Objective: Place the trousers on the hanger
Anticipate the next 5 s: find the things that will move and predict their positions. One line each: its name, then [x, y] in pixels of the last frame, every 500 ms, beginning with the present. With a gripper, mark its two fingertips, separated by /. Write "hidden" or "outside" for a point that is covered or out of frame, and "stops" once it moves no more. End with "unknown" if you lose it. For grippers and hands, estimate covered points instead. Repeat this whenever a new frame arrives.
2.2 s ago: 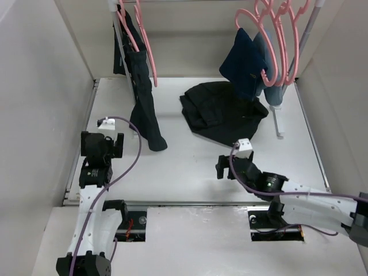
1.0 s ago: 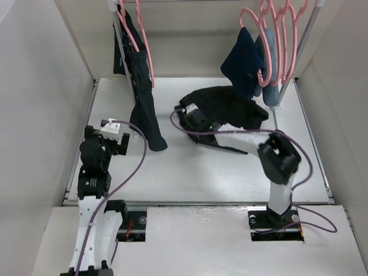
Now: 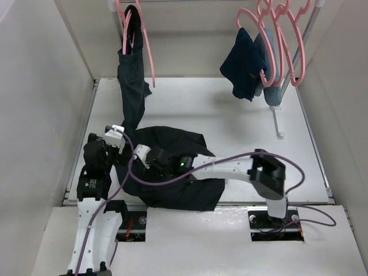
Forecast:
black trousers: [171, 169] [172, 169] [194, 164] [214, 158] [215, 157] [213, 153] [205, 144] [197, 132] [197, 139] [203, 150] [203, 150]
robot's left gripper: [99, 144]/[123, 150] [89, 143]/[115, 144] [122, 136]/[138, 149] [158, 166]/[160, 188] [157, 181]/[157, 183] [153, 175]/[154, 176] [112, 152]/[113, 153] [86, 141]/[87, 142] [85, 125]/[88, 127] [83, 175]/[93, 190] [93, 151]/[106, 162]
robot's right gripper: [149, 183]/[158, 166] [153, 177]/[153, 177] [243, 132]/[243, 132] [252, 147]/[253, 148] [245, 142]/[257, 149] [230, 139]/[246, 145] [269, 119]/[269, 119] [291, 138]/[291, 138] [294, 120]/[294, 120] [301, 146]/[307, 165] [268, 146]/[277, 157]

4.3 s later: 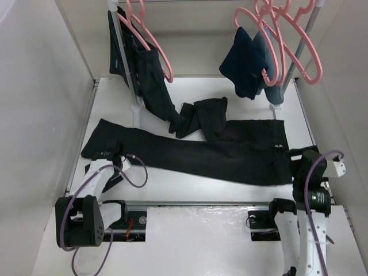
black trousers: [202, 150] [203, 150] [203, 150] [204, 153] [204, 154] [197, 157] [196, 157] [195, 157] [197, 157] [199, 156] [200, 156]
robot's left gripper: [87, 174]/[96, 188] [86, 150]/[99, 163] [89, 168]/[98, 178] [98, 173]/[108, 183] [93, 159]/[106, 163] [85, 154]/[97, 162] [173, 145]/[176, 162] [184, 129]/[191, 141] [176, 140]/[176, 141] [133, 157]/[134, 162] [117, 144]/[126, 161]
robot's right gripper: [293, 149]/[300, 168] [279, 138]/[288, 151] [267, 154]/[275, 170] [286, 152]/[292, 169] [283, 150]/[293, 165] [295, 141]/[306, 158] [281, 128]/[295, 140] [277, 118]/[290, 130] [277, 128]/[277, 128] [285, 125]/[285, 125] [286, 123]/[286, 123]

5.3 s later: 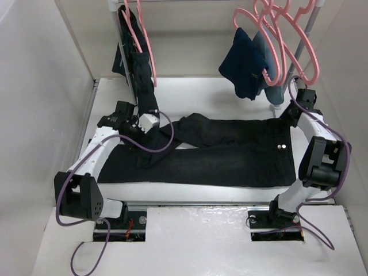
black trousers: [201, 155] [209, 153] [210, 152] [210, 152] [210, 152] [210, 152] [210, 153] stops
robot's left gripper: [133, 139]/[143, 151] [165, 137]/[169, 148] [193, 119]/[200, 135] [193, 113]/[200, 129] [181, 105]/[188, 122] [182, 128]/[182, 130] [193, 148]/[192, 158] [166, 134]/[170, 142] [152, 138]/[158, 142] [151, 120]/[162, 128] [156, 111]/[167, 119]
robot's right gripper: [282, 121]/[282, 121] [298, 120]/[298, 120] [299, 121]/[299, 121] stops

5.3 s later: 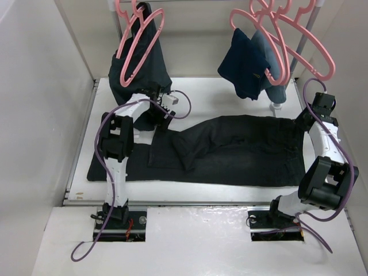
black trousers: [211, 155] [211, 155] [209, 152] [204, 152] [199, 152] [197, 154] [196, 159] [194, 163] stops
robot's left gripper: [157, 125]/[166, 131] [158, 128]/[159, 129] [145, 123]/[145, 125] [135, 153]/[135, 155] [76, 129]/[78, 130] [75, 135]/[77, 135] [80, 153]/[82, 154] [75, 158]/[76, 159] [70, 176]/[81, 194] [81, 182]/[94, 198] [90, 191]/[91, 192]
robot's right gripper: [298, 124]/[298, 124] [299, 123]/[299, 123] [298, 119]/[298, 119] [299, 118]/[299, 118] [297, 116]/[297, 116] [299, 124]/[299, 124] [296, 134]/[296, 134] [291, 148]/[290, 148] [303, 130]/[307, 145] [267, 143]/[278, 158] [265, 141]/[276, 156]

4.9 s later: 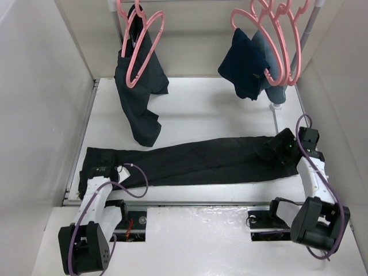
black trousers: [193, 163] [193, 163] [193, 163] [195, 157] [190, 162] [185, 167] [185, 167] [186, 167] [185, 162] [186, 154] [187, 152]
robot's left gripper: [90, 192]/[91, 193] [86, 177]/[87, 179] [84, 173]/[85, 175] [73, 128]/[74, 129] [85, 180]/[86, 181] [82, 184]/[82, 185] [82, 193]/[82, 195] [72, 170]/[81, 185] [89, 182]/[96, 190] [92, 157]/[100, 163] [93, 163]/[101, 169]
robot's right gripper: [264, 143]/[274, 158] [261, 142]/[271, 156] [260, 151]/[264, 156] [268, 124]/[268, 124] [267, 150]/[267, 150] [266, 162]/[266, 162] [265, 168]/[269, 176] [271, 145]/[280, 156] [256, 155]/[260, 159] [257, 132]/[270, 141] [273, 153]/[284, 170]

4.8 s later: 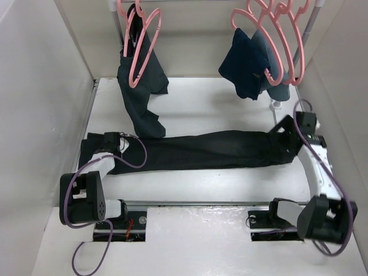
black trousers: [187, 152] [187, 152] [195, 151] [213, 149] [215, 149] [216, 149] [217, 150] [214, 147] [216, 146] [230, 145] [250, 142]
robot's left gripper: [93, 162]/[101, 168] [93, 162]/[101, 169] [94, 160]/[105, 168] [100, 148]/[113, 156] [112, 144]/[116, 145] [116, 133]/[117, 134] [111, 147]/[118, 148] [115, 140]/[116, 141] [109, 135]/[117, 137] [109, 139]/[121, 140] [138, 146]/[150, 151]
robot's right gripper: [270, 134]/[284, 148] [271, 153]/[280, 169] [281, 153]/[281, 155] [304, 131]/[306, 133] [307, 129]/[310, 131] [308, 130]/[310, 132] [309, 130]/[311, 132] [308, 130]/[311, 132] [308, 131]/[310, 133] [332, 106]/[335, 108] [328, 100]/[331, 101]

